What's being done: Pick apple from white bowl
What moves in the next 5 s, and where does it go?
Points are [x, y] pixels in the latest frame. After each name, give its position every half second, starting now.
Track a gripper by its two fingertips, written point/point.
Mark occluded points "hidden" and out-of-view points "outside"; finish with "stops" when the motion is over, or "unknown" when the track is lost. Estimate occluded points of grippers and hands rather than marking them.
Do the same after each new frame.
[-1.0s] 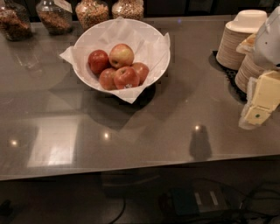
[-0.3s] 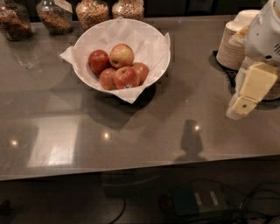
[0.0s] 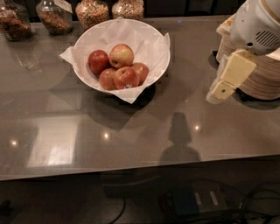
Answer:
robot gripper with yellow fingers: [213, 101]/[220, 31] [184, 80]/[202, 20] [159, 64]/[185, 16] [141, 54]/[170, 14] [133, 53]/[163, 17] [128, 56]/[157, 22] [120, 63]/[148, 32] [114, 65]/[142, 38] [110, 67]/[137, 41] [110, 67]/[135, 44] [113, 65]/[129, 51]

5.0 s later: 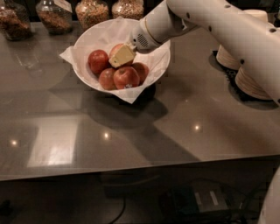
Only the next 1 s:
yellow-red apple: [121, 56] [119, 54] [113, 50]
robot gripper with yellow fingers: [113, 65]/[129, 51] [111, 64]/[126, 49] [106, 59]/[121, 45]

